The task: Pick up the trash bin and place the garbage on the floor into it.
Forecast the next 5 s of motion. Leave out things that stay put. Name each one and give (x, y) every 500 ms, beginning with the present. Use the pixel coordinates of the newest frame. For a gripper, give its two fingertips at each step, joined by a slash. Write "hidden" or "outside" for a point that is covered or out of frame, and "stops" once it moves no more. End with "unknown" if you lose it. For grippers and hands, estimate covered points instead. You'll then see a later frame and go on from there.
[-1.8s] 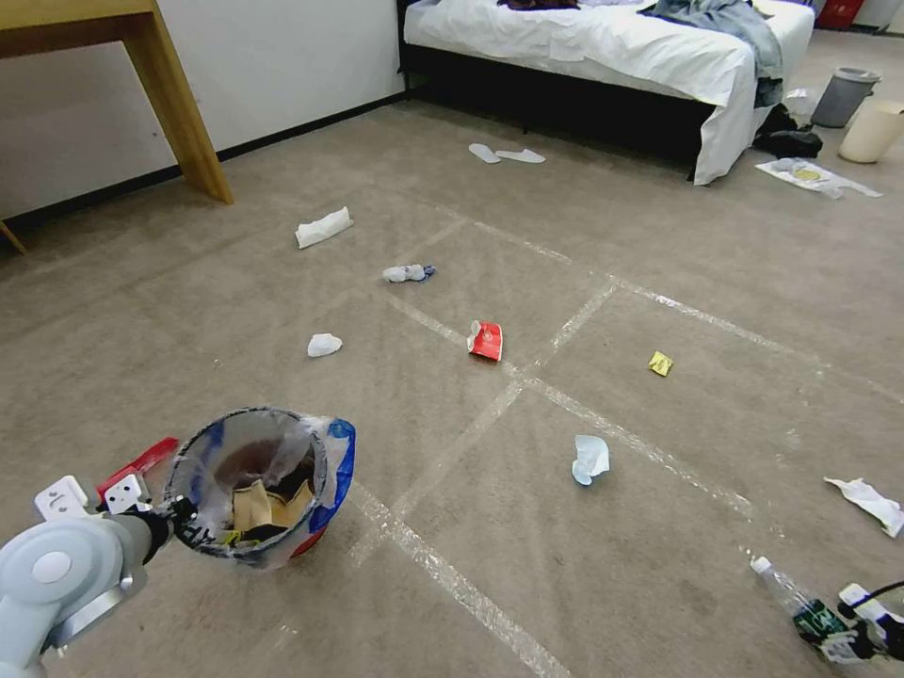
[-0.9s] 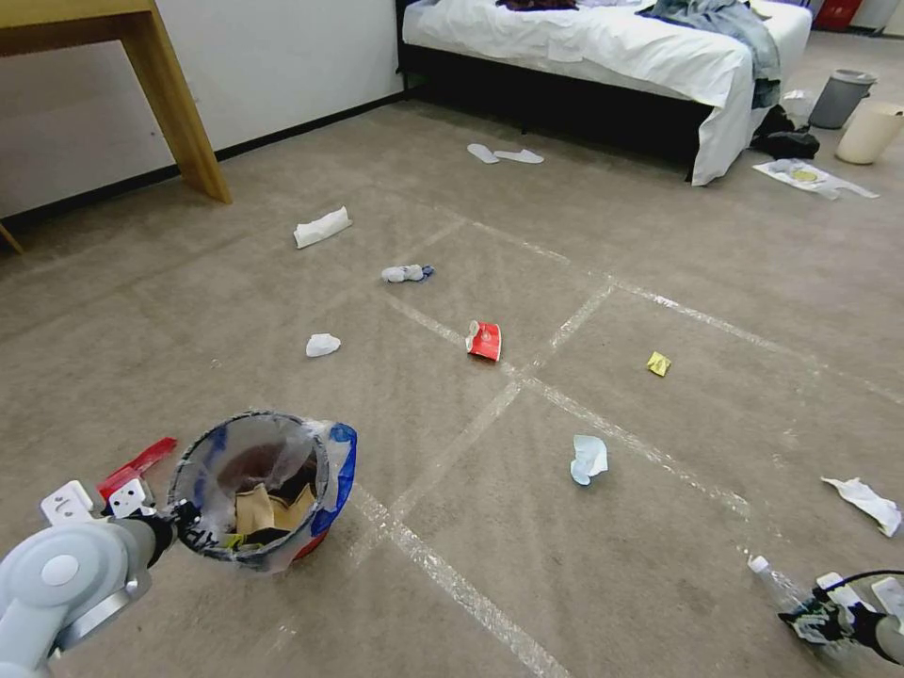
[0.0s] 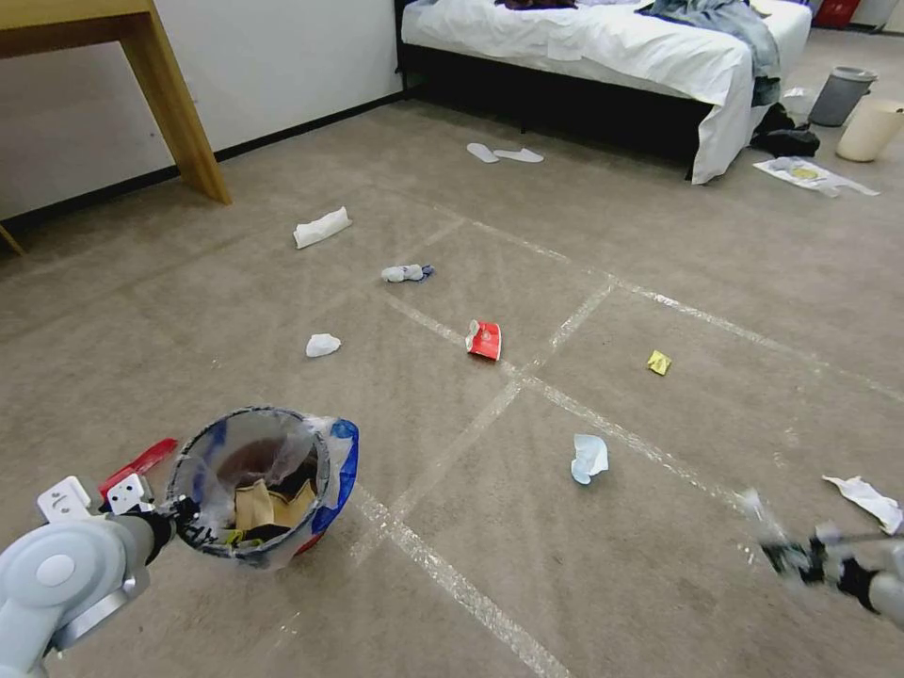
trash bin with plastic liner: (261, 487) (267, 477) (273, 467) (281, 459) (297, 458) stops
clear plastic bottle with green label: (778, 545) (653, 468) (528, 390) (410, 336) (322, 376) (264, 399) (264, 397) (274, 401) (273, 411) (272, 413) (282, 445)
robot's left gripper: (197, 511)/(198, 511) (201, 497)/(201, 497) (214, 482)/(214, 482) (226, 481)/(226, 481) (245, 477)/(245, 477) (250, 477)/(251, 477) (242, 486)/(243, 486) stops
robot's right gripper: (786, 558)/(775, 561) (693, 345)/(688, 349) (521, 312)/(518, 320) (385, 345)/(381, 353) (292, 375)/(289, 386) (251, 403)/(247, 415) (254, 393)/(249, 404) (273, 400)/(269, 411) (274, 411)/(269, 421) (270, 412)/(263, 427) (280, 399)/(260, 440)

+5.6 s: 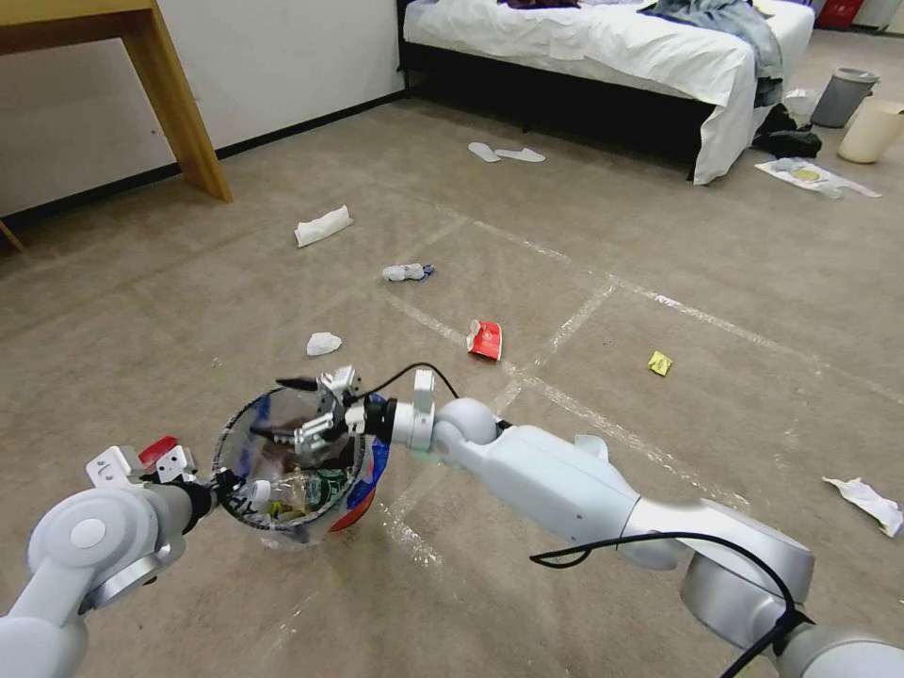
trash bin with plastic liner: (297, 463) (283, 459) (279, 461) (279, 468) (288, 477) (294, 479) (303, 484) stops
clear plastic bottle with green label: (298, 490) (284, 488) (281, 492) (284, 497) (291, 506) (296, 507) (304, 510) stops
robot's left gripper: (244, 482)/(244, 482) (229, 483)/(229, 482) (226, 482)/(226, 482) (226, 492)/(227, 492) (234, 499)/(234, 499) (237, 498)/(237, 498) (250, 504)/(251, 504) stops
robot's right gripper: (283, 382)/(259, 429) (342, 208)/(306, 243) (524, 247)/(488, 274) (593, 325)/(550, 347) (616, 369)/(572, 378) (639, 418)/(592, 420) (625, 445)/(580, 441) (596, 452)/(552, 447) (614, 453)/(570, 449) (616, 462)/(572, 459) (596, 466)/(573, 463)

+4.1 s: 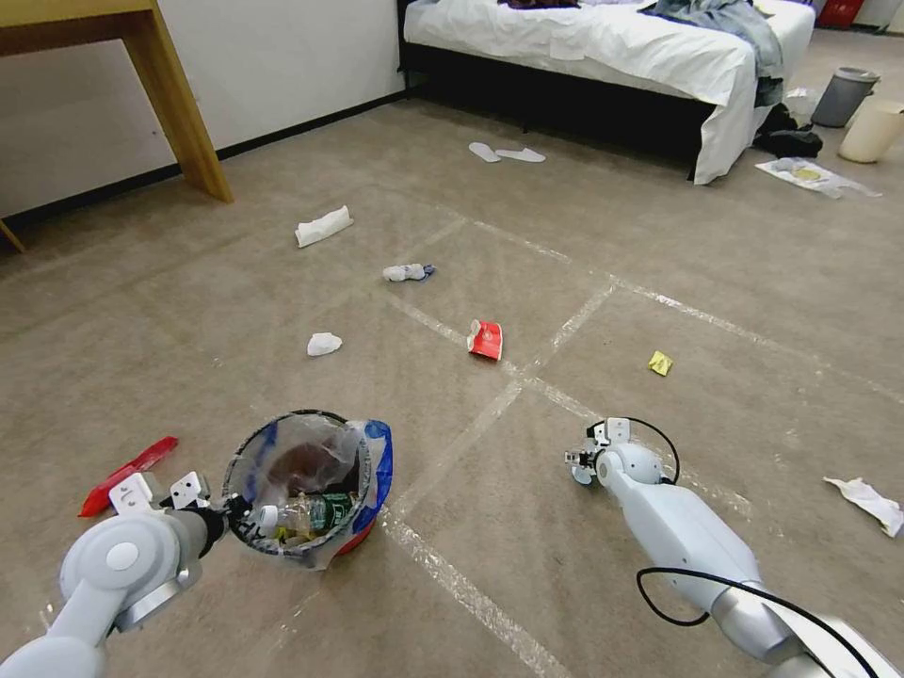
trash bin with plastic liner: (304, 487) (304, 487) (304, 487) (304, 482) (303, 467) (300, 459) (300, 460) (302, 462) (303, 466) (301, 463) (299, 459)
clear plastic bottle with green label: (307, 513) (306, 513) (305, 513) (305, 508) (305, 494) stops
light blue face mask: (590, 459) (588, 456) (585, 454) (560, 387) (484, 303) (392, 344) (321, 387) (285, 401) (272, 399) (277, 411) (299, 446)
robot's left gripper: (250, 507)/(250, 507) (250, 506)/(250, 506) (251, 506)/(251, 506) (248, 502)/(248, 502) (247, 486)/(247, 486) (245, 480)/(245, 480) (248, 480)/(248, 480) (249, 485)/(249, 485) (250, 487)/(251, 487) (246, 484)/(246, 484) (245, 481)/(245, 480)
robot's right gripper: (616, 457)/(572, 453) (613, 463)/(571, 460) (595, 466)/(576, 464) (561, 406)/(561, 406) (464, 286)/(464, 286) (376, 356)/(376, 356) (309, 395)/(309, 395) (255, 422)/(255, 423) (259, 408)/(259, 408) (269, 414)/(267, 419) (275, 410)/(268, 449)

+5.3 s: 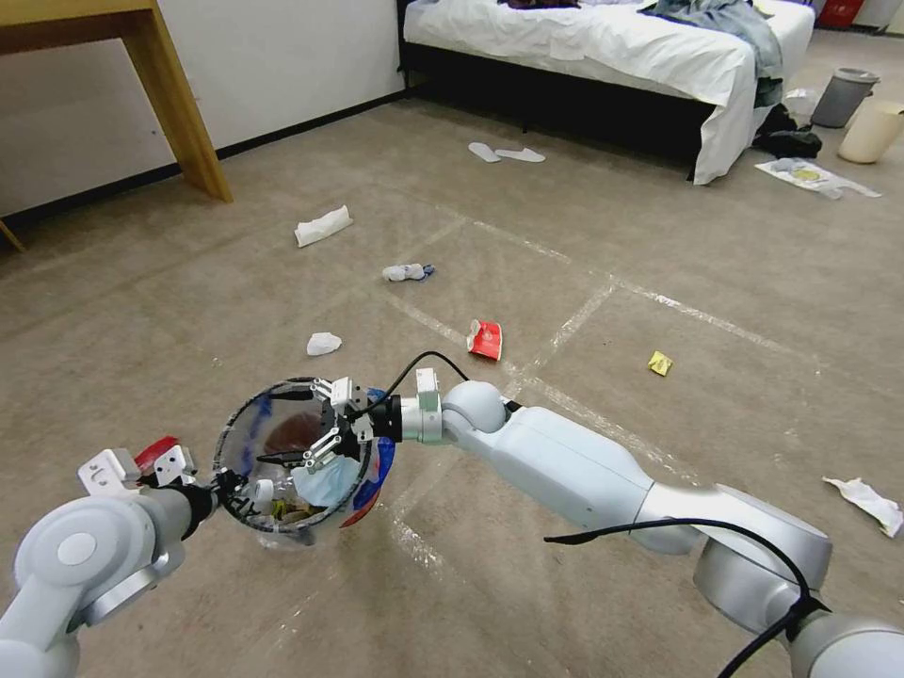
trash bin with plastic liner: (299, 459) (294, 462) (282, 465) (271, 469) (246, 470) (240, 477) (232, 484) (228, 483) (223, 482) (218, 480) (216, 479)
clear plastic bottle with green label: (304, 487) (297, 490) (284, 493) (271, 498) (246, 504) (239, 513) (233, 521) (229, 519) (225, 518) (220, 515) (218, 514)
light blue face mask: (325, 479) (320, 483) (307, 487) (294, 492) (271, 496) (266, 508) (261, 517) (257, 516) (253, 515) (248, 512) (246, 511)
crushed red paper cup: (484, 340) (484, 340) (484, 340) (484, 340) (484, 340) (484, 340) (484, 340) (485, 345) (486, 350) (487, 362) (488, 378)
robot's left gripper: (246, 480)/(246, 480) (246, 483)/(246, 483) (226, 485)/(226, 485) (212, 487)/(213, 487) (185, 494)/(185, 494) (177, 500)/(177, 500) (169, 511)/(170, 511) (168, 509)/(168, 509) (158, 509)/(158, 508) stops
robot's right gripper: (276, 396)/(266, 456) (278, 320)/(257, 381) (553, 210)/(503, 231) (654, 285)/(596, 303) (662, 338)/(602, 352) (687, 373)/(623, 379) (695, 387)/(629, 394) (678, 396)/(612, 405) (667, 399)/(601, 410) stops

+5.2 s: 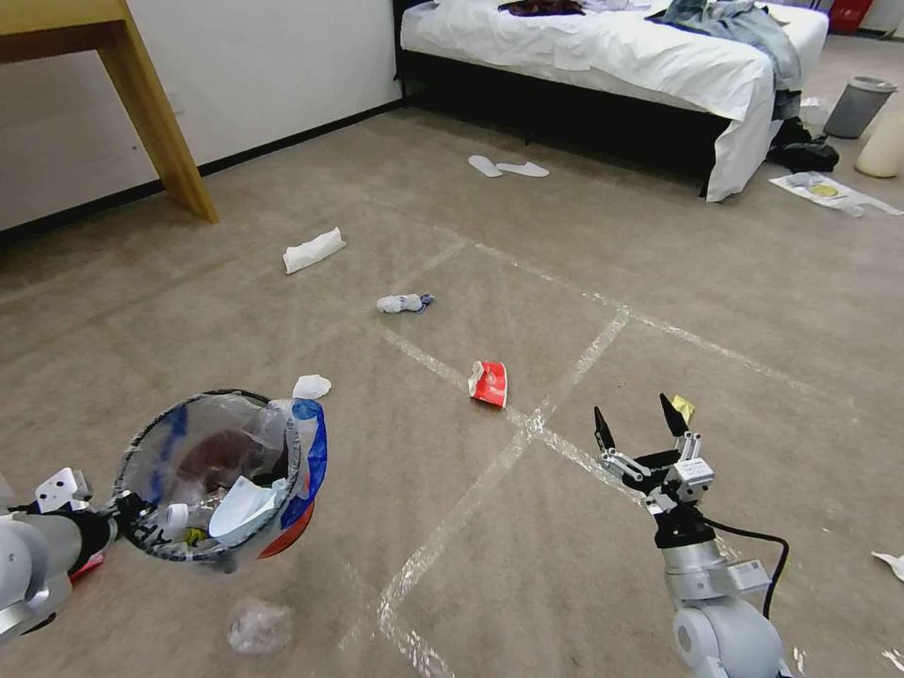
trash bin with plastic liner: (216, 479) (217, 478) (217, 478) (218, 477) (218, 477) (219, 476) (226, 476) (229, 484) (229, 496) stops
clear plastic bottle with green label: (218, 514) (218, 513) (220, 512) (220, 511) (220, 511) (221, 511) (228, 512) (232, 520) (232, 531) stops
light blue face mask: (246, 511) (246, 509) (247, 507) (247, 507) (247, 507) (248, 506) (255, 508) (258, 516) (258, 528) stops
crushed red paper cup: (489, 384) (492, 410) (495, 440) (500, 479) (505, 518) (507, 542) stops
robot's left gripper: (153, 508)/(154, 508) (154, 507)/(154, 507) (154, 506)/(155, 506) (156, 506)/(156, 506) (156, 507)/(156, 507) (156, 506)/(156, 506) (164, 504)/(164, 504) (166, 513)/(166, 513) (164, 522)/(164, 522) (172, 531)/(172, 531) (171, 531)/(172, 531)
robot's right gripper: (664, 399)/(599, 411) (660, 401)/(595, 415) (657, 402)/(592, 416) (656, 402)/(591, 417) (652, 403)/(588, 418) (657, 400)/(591, 413) (668, 393)/(602, 407) (667, 415)/(607, 424) (624, 489)/(568, 489) (570, 540)/(515, 540) (527, 539)/(474, 537)

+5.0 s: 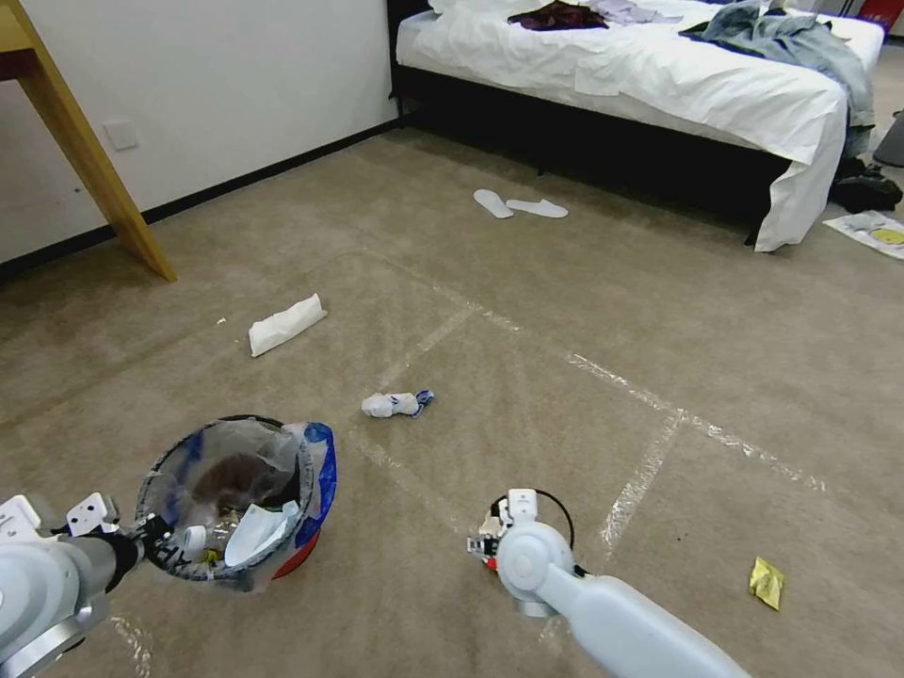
trash bin with plastic liner: (233, 501) (236, 500) (237, 503) (239, 502) (240, 501) (242, 498) (253, 489) (272, 471) (280, 460) (282, 460) (284, 466)
clear plastic bottle with green label: (234, 534) (237, 533) (239, 534) (240, 532) (242, 531) (245, 528) (256, 520) (275, 505) (283, 494) stops
light blue face mask: (261, 533) (264, 531) (264, 534) (266, 532) (267, 531) (269, 529) (280, 521) (299, 503) (307, 491) stops
crushed red paper cup: (507, 542) (507, 542) (507, 542) (508, 542) (509, 542) (514, 537) (512, 436) (508, 267) (452, 239) (365, 278) (301, 334)
robot's left gripper: (171, 531)/(172, 531) (174, 529)/(174, 529) (175, 531)/(175, 530) (177, 530)/(177, 530) (177, 528)/(177, 527) (179, 524)/(179, 524) (187, 522)/(187, 521) (219, 492)/(219, 492) (225, 484)/(226, 484) stops
robot's right gripper: (527, 539)/(474, 537) (527, 531)/(476, 530) (523, 529)/(473, 528) (530, 529)/(480, 528) (528, 526)/(493, 525) (516, 530)/(510, 529) (506, 438)/(506, 438) (521, 249)/(521, 249) (469, 227)/(469, 227) (366, 288)/(365, 288) (301, 340)/(301, 340)

